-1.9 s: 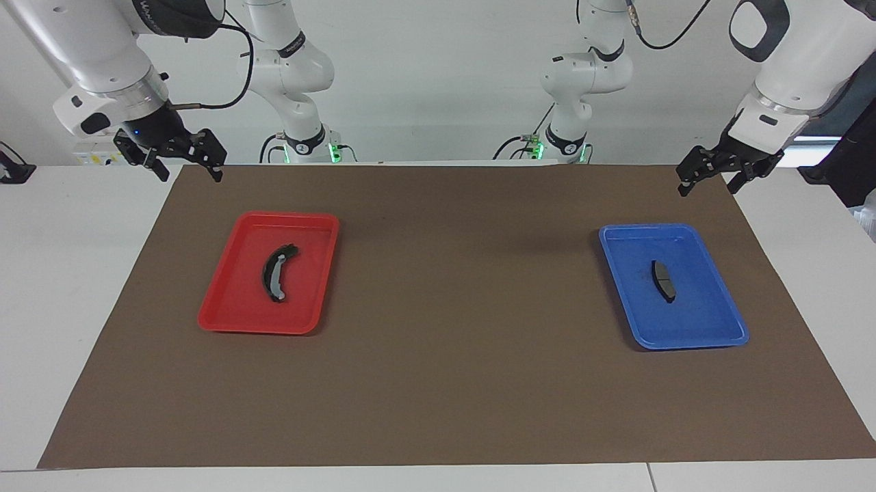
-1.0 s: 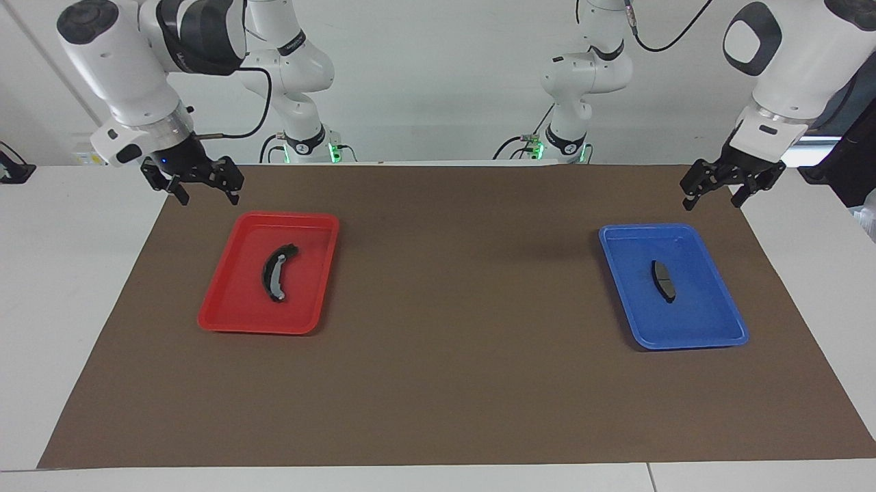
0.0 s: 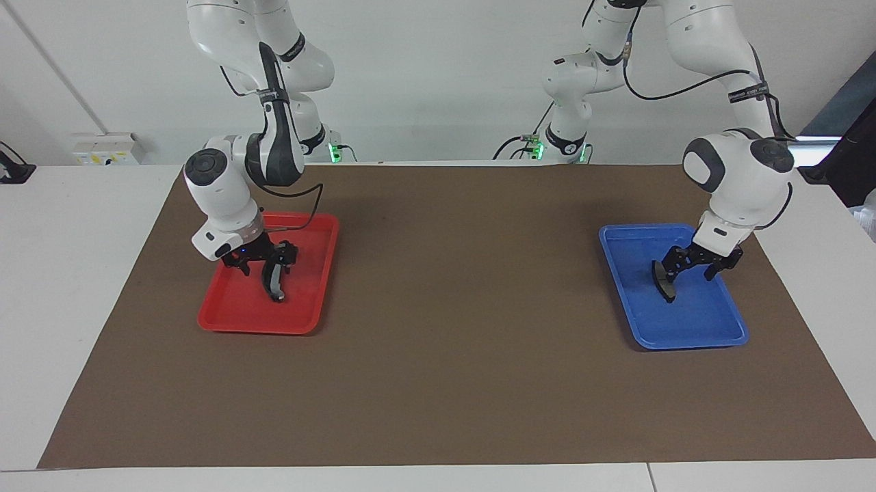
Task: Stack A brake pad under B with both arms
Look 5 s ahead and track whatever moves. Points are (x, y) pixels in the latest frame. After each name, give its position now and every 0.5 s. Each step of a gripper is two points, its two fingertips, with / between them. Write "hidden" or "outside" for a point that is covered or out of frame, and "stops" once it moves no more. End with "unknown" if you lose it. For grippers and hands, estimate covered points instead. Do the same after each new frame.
long curved grey brake pad: (278, 273) (278, 273) (278, 273) (278, 273) (258, 254) (239, 230) (247, 217) (282, 228) (371, 240) (455, 264) (473, 284)
small dark brake pad: (662, 280) (662, 280) (662, 280) (669, 275) (594, 274) (512, 278) (480, 287) stops
robot's left gripper: (675, 279)/(709, 277) (658, 282)/(690, 280) (652, 281)/(681, 279) (665, 277)/(679, 277) (597, 268)/(612, 267) (492, 278)/(506, 276) (472, 290)/(489, 289) (518, 285)/(555, 279) (614, 259)/(654, 254) (686, 196)/(730, 194) (686, 184)/(731, 183)
robot's right gripper: (248, 274)/(286, 272) (254, 275)/(289, 273) (260, 276)/(285, 274) (265, 276)/(281, 275) (253, 268)/(271, 267) (219, 217)/(240, 216) (232, 212)/(254, 209) (258, 225)/(278, 223) (380, 235)/(399, 234) (444, 270)/(461, 268) (457, 292)/(474, 290)

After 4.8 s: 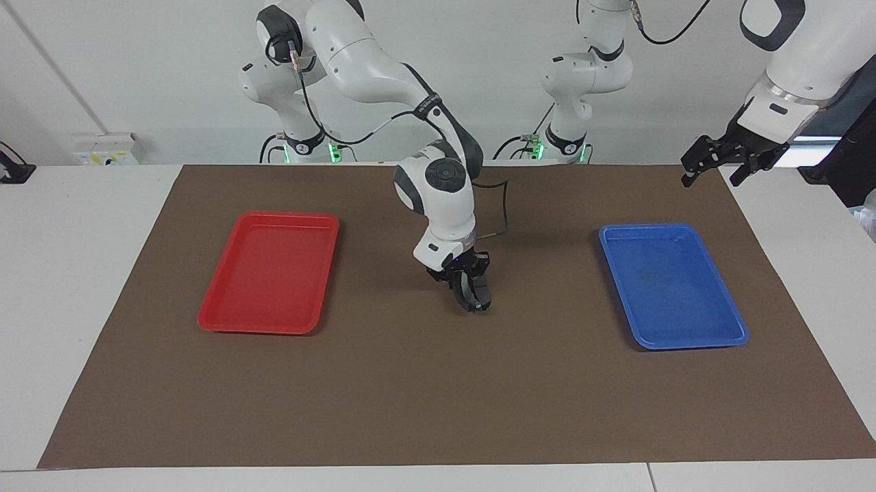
robot's right gripper: (453, 288)/(470, 286) (466, 290)/(482, 287) (470, 289)/(486, 286) (463, 294)/(479, 291) (464, 293)/(480, 291) (467, 290)/(484, 287) (467, 284)/(491, 282) (446, 277)/(485, 275) (292, 247)/(340, 248) (164, 195)/(214, 196) (169, 181)/(219, 181)

